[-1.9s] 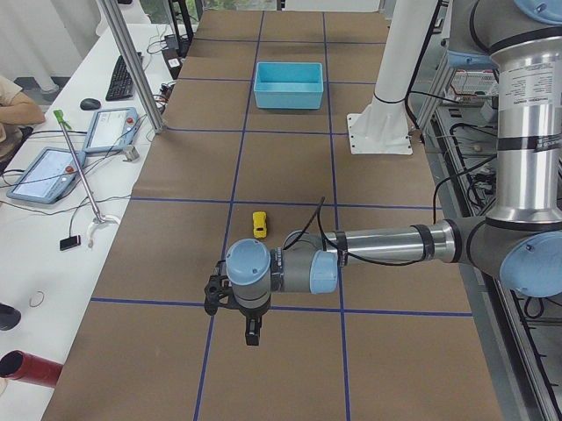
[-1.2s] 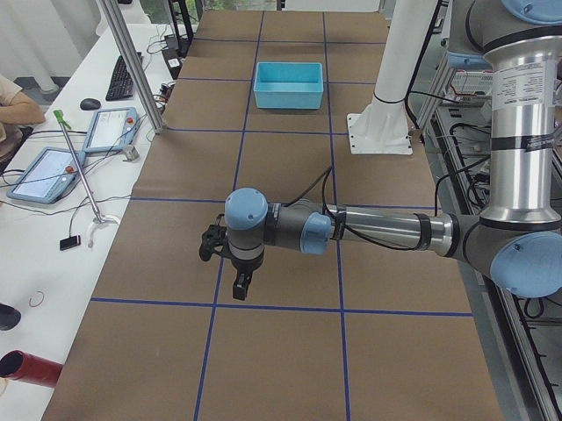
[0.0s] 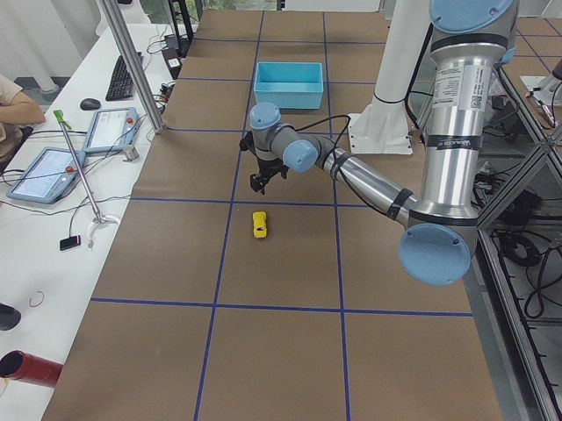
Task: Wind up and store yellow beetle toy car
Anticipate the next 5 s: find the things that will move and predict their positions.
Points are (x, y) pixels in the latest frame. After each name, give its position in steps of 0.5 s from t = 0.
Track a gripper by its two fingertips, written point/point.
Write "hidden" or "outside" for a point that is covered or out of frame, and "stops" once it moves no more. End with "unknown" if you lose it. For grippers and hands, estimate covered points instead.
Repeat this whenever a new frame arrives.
yellow beetle toy car: (259, 225) (259, 225) (259, 225) (259, 225) (259, 225) (259, 225) (259, 225) (259, 225) (259, 221) (260, 210) (261, 199)
robot's left gripper: (264, 191)/(284, 178) (266, 192)/(289, 186) (258, 197)/(282, 199) (249, 202)/(272, 204) (247, 210)/(269, 211) (244, 212)/(266, 212) (244, 214)/(265, 214) (247, 217)/(268, 216) (249, 220)/(266, 219) (254, 214)/(266, 213) (254, 194)/(266, 195)

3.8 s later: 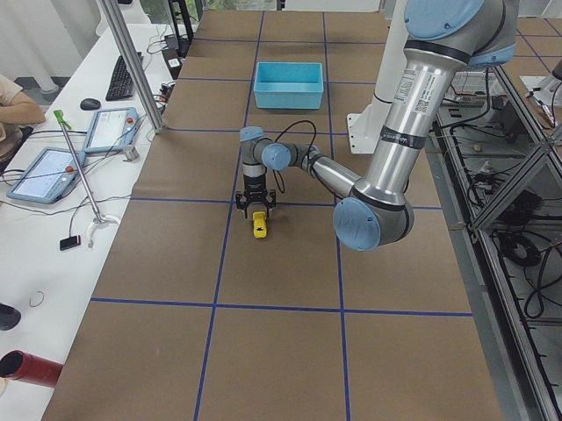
yellow beetle toy car: (259, 225) (260, 213) (261, 202) (262, 191) (273, 186) (275, 185) (275, 185) (276, 186) (276, 188) (276, 191) (277, 193)
robot's left gripper: (248, 219)/(267, 218) (253, 218)/(265, 217) (254, 201)/(266, 201) (256, 187)/(268, 188) (269, 180)/(281, 181) (271, 179)/(283, 181) (271, 179)/(282, 180) (271, 182)/(283, 183) (272, 184)/(283, 186) stops

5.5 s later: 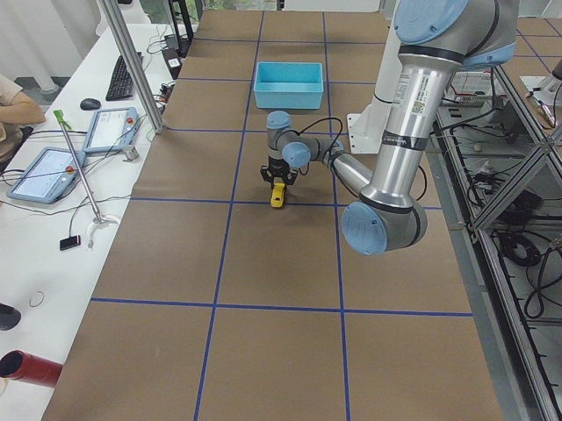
yellow beetle toy car: (278, 195) (278, 200) (279, 204) (279, 207) (279, 210) (280, 215) (281, 220) (281, 225) (280, 230) (279, 234) (286, 214)
robot's left gripper: (274, 191)/(285, 193) (274, 195)/(285, 197) (274, 198)/(285, 200) (275, 201)/(286, 203) (276, 206)/(287, 208) (275, 208)/(287, 211) (276, 213)/(288, 215) (277, 218)/(289, 221) (277, 222)/(289, 225) (277, 226)/(289, 228) (275, 235)/(287, 238)

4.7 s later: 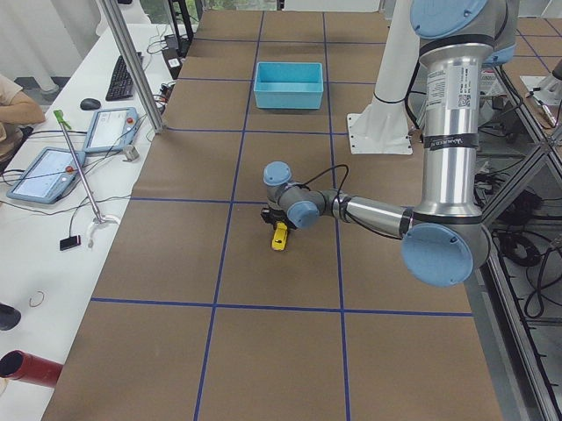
yellow beetle toy car: (279, 236) (289, 204) (298, 173) (307, 144) (314, 126) (317, 119) stops
robot's left gripper: (277, 228)/(289, 231) (273, 238)/(286, 241) (258, 244)/(282, 250) (240, 270)/(267, 272) (234, 282)/(260, 269) (231, 292)/(248, 268) (246, 283)/(249, 253) (253, 287)/(254, 256) (261, 298)/(262, 266) (261, 302)/(262, 270) (263, 308)/(263, 276)
robot's right gripper: (284, 12)/(285, 4) (284, 12)/(285, 4) (284, 12)/(285, 4) (284, 12)/(285, 5) (284, 12)/(285, 5) (284, 12)/(285, 5) (281, 12)/(281, 4) (275, 14)/(274, 6) (271, 17)/(267, 9) (266, 31)/(259, 23) (279, 53)/(266, 46)

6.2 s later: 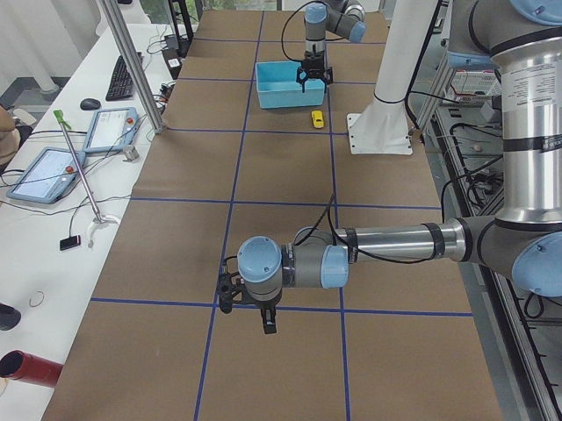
yellow beetle toy car: (317, 119) (317, 119) (317, 119) (317, 119) (317, 119) (317, 119) (316, 119) (309, 110) (293, 90) (276, 70) (279, 72)
robot's right gripper: (324, 95)/(305, 95) (329, 104)/(310, 103) (329, 109)/(310, 108) (326, 111)/(307, 110) (325, 117)/(307, 116) (326, 119)/(308, 118) (325, 122)/(309, 121) (320, 120)/(311, 119) (306, 105)/(297, 104) (282, 75)/(273, 75) (283, 71)/(274, 71)

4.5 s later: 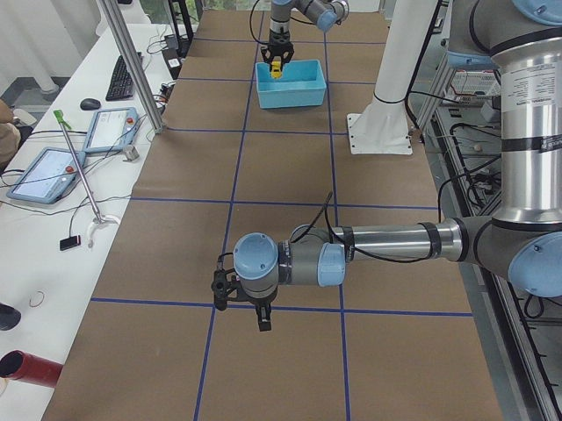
yellow beetle toy car: (276, 69) (279, 72) (283, 76) (286, 79) (287, 81) (288, 83) stops
robot's right gripper: (282, 74)/(272, 74) (283, 71)/(274, 71) (286, 77)/(277, 78) (292, 83)/(284, 84) (297, 87)/(289, 88) (302, 86)/(289, 88) (301, 79)/(284, 81) (278, 50)/(261, 47) (266, 15)/(254, 7) (274, 4)/outside (277, 8)/(274, 3)

